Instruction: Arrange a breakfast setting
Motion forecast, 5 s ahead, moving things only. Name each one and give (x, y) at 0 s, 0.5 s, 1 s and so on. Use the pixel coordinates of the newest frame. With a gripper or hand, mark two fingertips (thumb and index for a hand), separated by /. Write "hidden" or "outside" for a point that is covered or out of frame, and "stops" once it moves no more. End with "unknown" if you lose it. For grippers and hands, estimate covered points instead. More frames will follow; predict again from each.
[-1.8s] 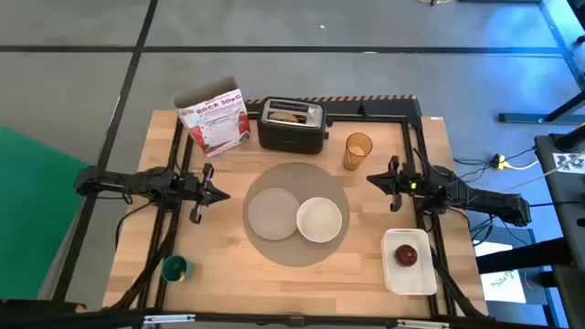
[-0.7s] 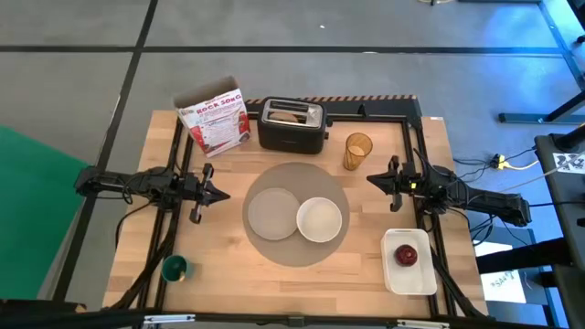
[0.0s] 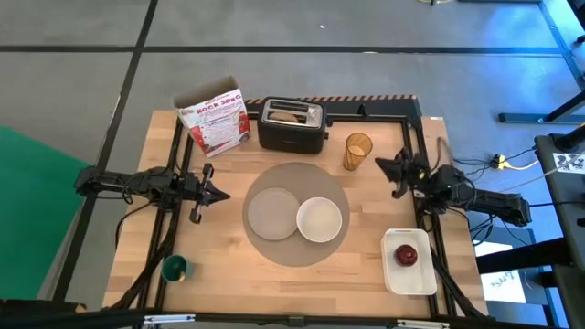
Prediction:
robot's left gripper: (230, 198)/(230, 198) (230, 194)/(230, 194) (211, 168)/(211, 168) (208, 139)/(210, 143) (175, 125)/(191, 132) (168, 123)/(190, 131) (172, 109)/(193, 122) (196, 95)/(206, 115) (209, 109)/(212, 117) (219, 112)/(219, 112) (220, 109)/(225, 114)
robot's right gripper: (376, 158)/(376, 158) (381, 149)/(381, 149) (389, 139)/(389, 139) (371, 140)/(372, 135) (354, 152)/(357, 144) (352, 154)/(355, 146) (353, 154)/(354, 145) (345, 143)/(349, 130) (332, 149)/(336, 138) stops

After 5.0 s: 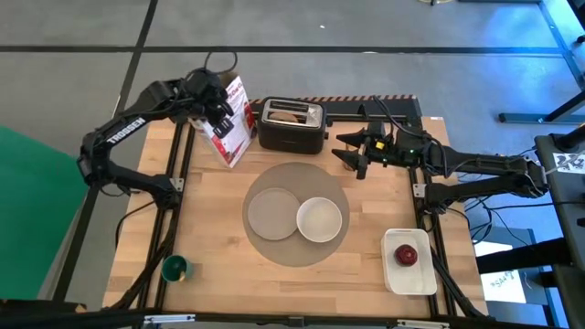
robot's left gripper: (220, 109)/(225, 114) (237, 99)/(243, 109) (186, 87)/(205, 100) (202, 121)/(217, 129) (207, 111)/(222, 122) (192, 95)/(208, 110) (200, 119)/(213, 131) (198, 126)/(213, 135) (205, 141)/(220, 148) (209, 151)/(226, 156) (210, 146)/(228, 152)

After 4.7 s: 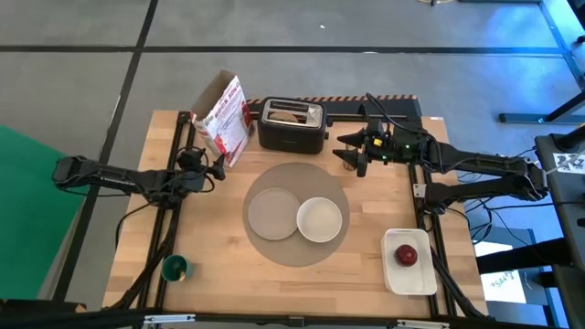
red and white cereal box: (222, 118) (223, 117) (224, 116) (227, 111) (232, 103) (238, 94) (253, 128) (269, 161) (275, 169) (278, 170) (280, 171)
robot's left gripper: (207, 149)/(225, 154) (212, 142)/(231, 150) (212, 136)/(231, 144) (222, 140)/(235, 145) (228, 132)/(237, 138) (209, 113)/(218, 124) (210, 131)/(211, 146) (242, 137)/(236, 149) (252, 140)/(244, 149) (260, 141)/(252, 149) (262, 142)/(255, 150)
robot's right gripper: (332, 150)/(337, 139) (332, 150)/(337, 139) (332, 152)/(337, 140) (332, 152)/(336, 140) (332, 150)/(336, 138) (334, 146)/(339, 134) (356, 141)/(363, 131) (359, 149)/(367, 140) (359, 149)/(367, 141) (358, 153)/(365, 145) (357, 157)/(364, 148)

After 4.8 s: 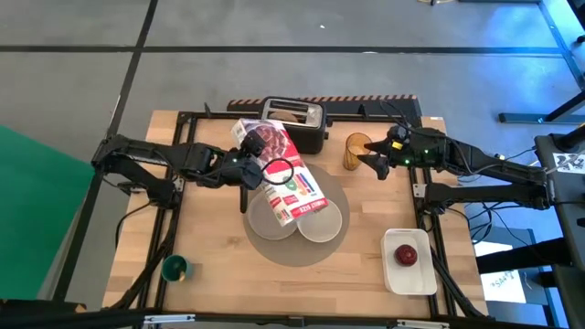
red and white cereal box: (280, 171) (280, 171) (280, 171) (280, 172) (282, 172) (281, 170) (277, 179) (271, 181) (259, 165) (250, 163) (249, 164)
robot's left gripper: (262, 142)/(254, 150) (264, 142)/(256, 149) (265, 146)/(257, 152) (266, 145)/(258, 150) (267, 145)/(259, 151) (260, 144)/(253, 151) (254, 154)/(249, 164) (243, 166)/(242, 178) (226, 165)/(231, 178) (222, 167)/(228, 177) (220, 166)/(225, 176)
robot's right gripper: (357, 156)/(364, 147) (357, 160)/(363, 150) (357, 161)/(363, 150) (357, 161)/(363, 151) (357, 162)/(362, 151) (357, 162)/(362, 151) (357, 162)/(362, 151) (356, 158)/(361, 148) (355, 155)/(360, 145) (343, 156)/(347, 146) (282, 145)/(288, 132)

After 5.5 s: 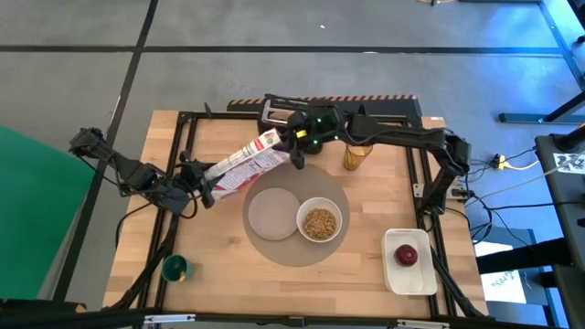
red and white cereal box: (248, 165) (254, 163) (260, 161) (258, 157) (245, 148) (231, 137) (218, 126) (211, 118) (213, 117) (214, 116) (215, 121)
robot's left gripper: (220, 165)/(225, 175) (228, 169)/(233, 179) (241, 169)/(246, 179) (241, 170)/(243, 174) (228, 156)/(228, 156) (208, 133)/(208, 134) (203, 136)/(204, 136) (211, 140)/(212, 140) (205, 132)/(214, 137) (195, 117)/(208, 126) (196, 120)/(208, 132)
robot's right gripper: (272, 148)/(273, 144) (261, 147)/(261, 147) (242, 180)/(242, 180) (239, 172)/(239, 170) (259, 134)/(262, 119) (272, 130)/(276, 116) (287, 131)/(289, 118) (310, 147)/(313, 140) (327, 145)/(332, 139) stops

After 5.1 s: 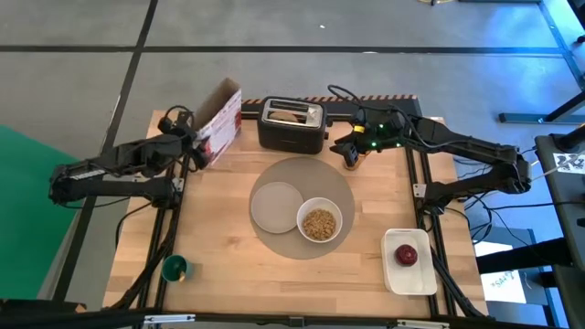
round slice of bread: (283, 121) (283, 121) (283, 121) (283, 121) (283, 121) (283, 121) (283, 121) (284, 118) (284, 118) (278, 153) (269, 186)
human hand: outside outside outside outside outside (240, 317)/(243, 301) (241, 316)/(244, 301) (241, 321)/(244, 309) (240, 325)/(242, 314) outside outside
robot's left gripper: (198, 124)/(210, 136) (183, 107)/(202, 124) (184, 90)/(203, 110) (270, 112)/(275, 132) (290, 105)/(292, 122) (286, 107)/(286, 117) (287, 111)/(287, 120) (285, 115)/(285, 116) (287, 108)/(287, 108) (275, 137)/(275, 138) (269, 182)/(269, 182)
robot's right gripper: (330, 148)/(335, 143) (331, 150)/(335, 144) (330, 148)/(334, 142) (342, 152)/(343, 145) (343, 156)/(344, 148) (344, 157)/(346, 150) (344, 156)/(346, 148) (344, 156)/(346, 149) (344, 155)/(346, 148) (344, 153)/(346, 146) (336, 182)/(338, 175)

